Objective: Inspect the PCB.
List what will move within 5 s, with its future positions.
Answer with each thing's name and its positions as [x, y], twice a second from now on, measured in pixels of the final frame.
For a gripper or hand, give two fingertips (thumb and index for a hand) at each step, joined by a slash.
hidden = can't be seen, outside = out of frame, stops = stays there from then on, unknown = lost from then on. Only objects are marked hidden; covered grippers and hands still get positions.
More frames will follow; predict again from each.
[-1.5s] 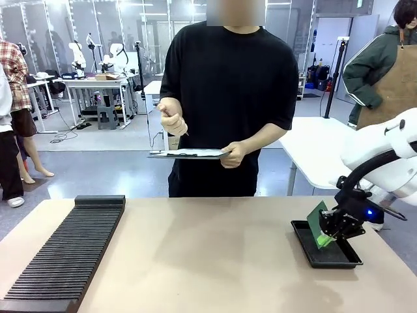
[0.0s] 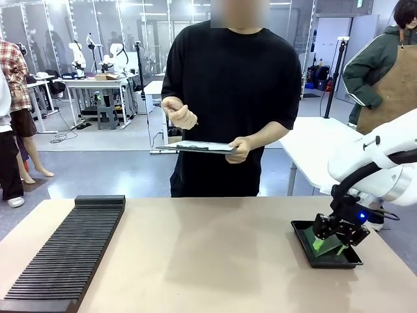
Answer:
clipboard with white paper: [197, 147] [194, 141] [196, 141] [201, 144] [205, 146] [206, 149] [206, 151] [220, 153] [222, 156] [204, 159] [178, 150]
pink pen: [182, 115] [191, 115] [199, 117] [202, 120] [199, 125] [190, 130] [180, 135] [151, 136] [137, 136] [149, 134] [172, 139]
hand on the left: [164, 106]/[184, 108] [188, 92]/[195, 110] [204, 99]/[205, 119] [207, 109]/[208, 129] [210, 124]/[204, 136] [199, 130]/[196, 139] [187, 136]/[187, 142] [158, 137]/[159, 143] [144, 136]/[146, 142] [156, 134]/[159, 141] [179, 136]/[180, 142]
hand on the right: [229, 145]/[226, 153] [227, 140]/[224, 147] [228, 140]/[224, 146] [232, 141]/[228, 148] [236, 142]/[231, 151] [234, 142]/[231, 153] [233, 143]/[231, 156] [239, 142]/[234, 153] [238, 144]/[236, 152] [226, 147]/[230, 153] [210, 143]/[201, 149]
robot's right gripper: [335, 253]/[315, 247] [356, 249]/[324, 243] [357, 250]/[324, 244] [357, 250]/[324, 244] [357, 250]/[324, 244] [354, 243]/[323, 234] [400, 240]/[372, 220] outside outside stops

